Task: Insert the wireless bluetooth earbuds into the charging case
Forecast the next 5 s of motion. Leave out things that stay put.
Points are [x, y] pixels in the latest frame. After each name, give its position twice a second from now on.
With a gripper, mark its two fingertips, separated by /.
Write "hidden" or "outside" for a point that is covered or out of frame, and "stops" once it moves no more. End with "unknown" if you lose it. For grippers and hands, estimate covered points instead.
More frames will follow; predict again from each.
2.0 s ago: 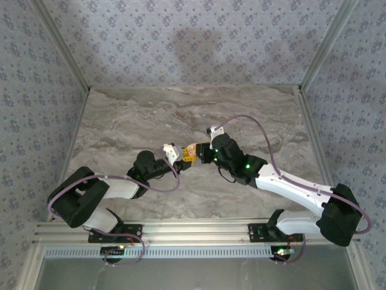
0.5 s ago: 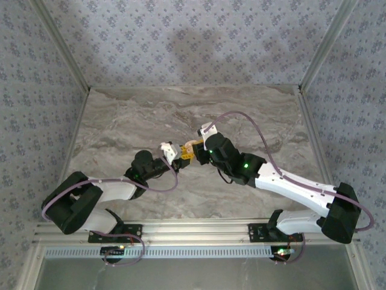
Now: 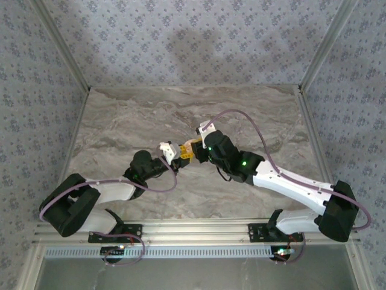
robot's right gripper: [194, 142]/[199, 140] [193, 143]/[197, 141] [189, 146]/[195, 143] [190, 144]/[199, 140] [191, 136]/[201, 132] [192, 138]/[201, 136] [192, 139]/[201, 138] [192, 142]/[201, 140] [195, 146]/[203, 144] [194, 142]/[200, 141] [191, 144]/[197, 143]

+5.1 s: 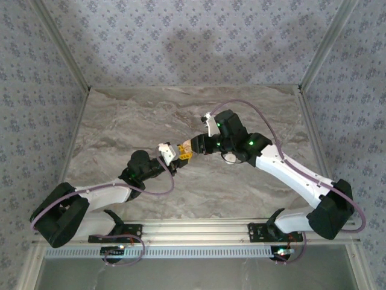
pink wireless earbud: [190, 149] [190, 149] [191, 150] [191, 150] [191, 149] [191, 150] [192, 152] [193, 153] [193, 153] [199, 157] [198, 173]
robot's right gripper: [191, 144]/[196, 143] [192, 145]/[196, 145] [194, 147]/[196, 146] [194, 146]/[197, 145] [195, 143]/[198, 142] [195, 146]/[198, 144] [195, 149]/[198, 147] [198, 149]/[200, 147] [198, 147]/[201, 145] [196, 146]/[199, 143] [196, 149]/[201, 145]

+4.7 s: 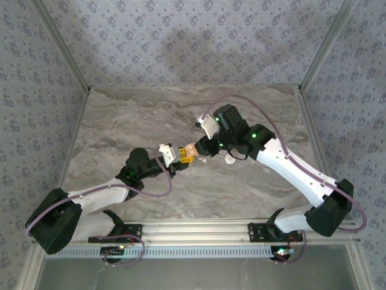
pink charging case: [191, 149] [182, 139] [173, 139] [165, 139] [161, 139] [159, 138] [158, 139] [157, 138] stops
pink wireless earbud: [203, 159] [196, 182] [193, 189] [193, 190] [191, 189] stops
robot's left gripper: [192, 153]/[193, 157] [184, 144]/[187, 147] [172, 141]/[175, 144] [164, 143]/[168, 146] [161, 143]/[164, 145] [159, 143]/[162, 145] [158, 143]/[162, 145] [157, 142]/[160, 144] stops
robot's right gripper: [196, 147]/[199, 144] [198, 149]/[204, 146] [200, 161]/[209, 157] [195, 186]/[205, 188] [188, 186]/[197, 189] [185, 177]/[192, 180] [187, 182]/[195, 184] [188, 185]/[195, 187] [185, 180]/[192, 182] [186, 179]/[194, 180] [186, 183]/[193, 183]

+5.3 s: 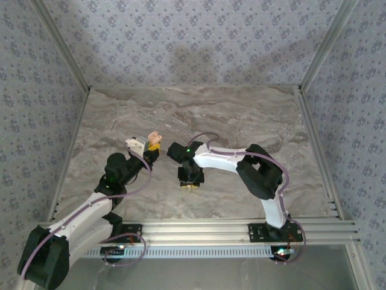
pink charging case: [154, 138] [154, 138] [154, 138] [160, 141] [173, 149] [188, 145] [190, 144] [190, 143] stops
pink wireless earbud: [189, 188] [190, 188] [191, 187] [191, 187] hidden [194, 149] [193, 149] [192, 146] stops
robot's left gripper: [155, 142]/[158, 144] [155, 142]/[158, 144] [155, 142]/[158, 144] [157, 144]/[160, 146] [172, 153]/[174, 155] [187, 149]/[188, 152] [190, 149]/[191, 152] [190, 147]/[192, 150] stops
robot's right gripper: [186, 186]/[193, 186] [188, 186]/[194, 186] [187, 185]/[194, 185] [190, 181]/[194, 181] [196, 161]/[200, 161] [199, 145]/[203, 143] [196, 141]/[200, 138] [195, 140]/[199, 137] [193, 139]/[197, 137] [193, 140]/[196, 138] [196, 138]/[200, 136]

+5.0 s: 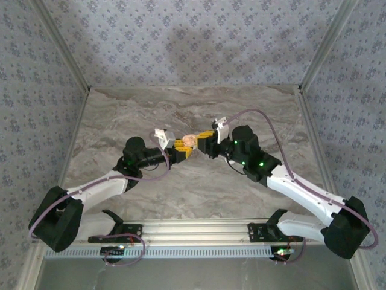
pink charging case: [189, 141] [189, 141] [189, 142] [189, 143] [189, 144] [189, 144] [186, 143] [171, 140] [150, 136] [144, 135] [144, 135]
pink wireless earbud: [192, 144] [192, 144] [191, 145] [192, 146] [192, 147] [191, 147] [188, 146] [174, 141] [153, 136] [147, 136] [147, 135]
robot's left gripper: [189, 145]/[191, 148] [189, 145]/[190, 148] [189, 146]/[191, 149] [189, 147]/[190, 151] [189, 149]/[191, 152] [189, 148]/[190, 152] [188, 146]/[190, 150] [170, 144]/[173, 146] [150, 140]/[153, 141] [145, 140]/[149, 141] [146, 139]/[149, 140]
robot's right gripper: [196, 138]/[200, 136] [196, 139]/[199, 137] [194, 140]/[197, 138] [194, 143]/[197, 140] [192, 148]/[196, 144] [192, 149]/[199, 141] [195, 143]/[203, 135] [192, 142]/[202, 139] [181, 142]/[190, 139] [181, 148]/[189, 146] [185, 153]/[191, 150]

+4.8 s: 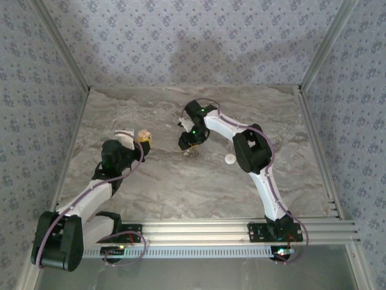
pink charging case: [144, 135] [144, 135] [144, 134] [144, 134] [145, 134] [145, 134] [159, 139] [186, 141] [192, 138] [198, 135] [199, 134]
pink wireless earbud: [147, 135] [147, 135] [147, 135] [147, 135] [148, 135] [148, 135] [162, 140] [189, 143] hidden hidden hidden
robot's left gripper: [145, 139]/[149, 140] [146, 139]/[149, 140] [146, 139]/[149, 139] [146, 139]/[149, 140] [146, 139]/[149, 140] [146, 139]/[149, 140] [159, 143]/[162, 145] [186, 144]/[188, 147] [200, 142]/[202, 145] [201, 140]/[203, 143] [200, 138]/[202, 142]
robot's right gripper: [183, 149]/[190, 147] [186, 156]/[192, 154] [188, 142]/[195, 140] [187, 150]/[193, 149] [186, 151]/[192, 150] [188, 151]/[191, 151] [194, 148]/[196, 148] [202, 133]/[205, 133] [203, 130]/[206, 129] [198, 132]/[200, 131] [198, 134]/[200, 133]

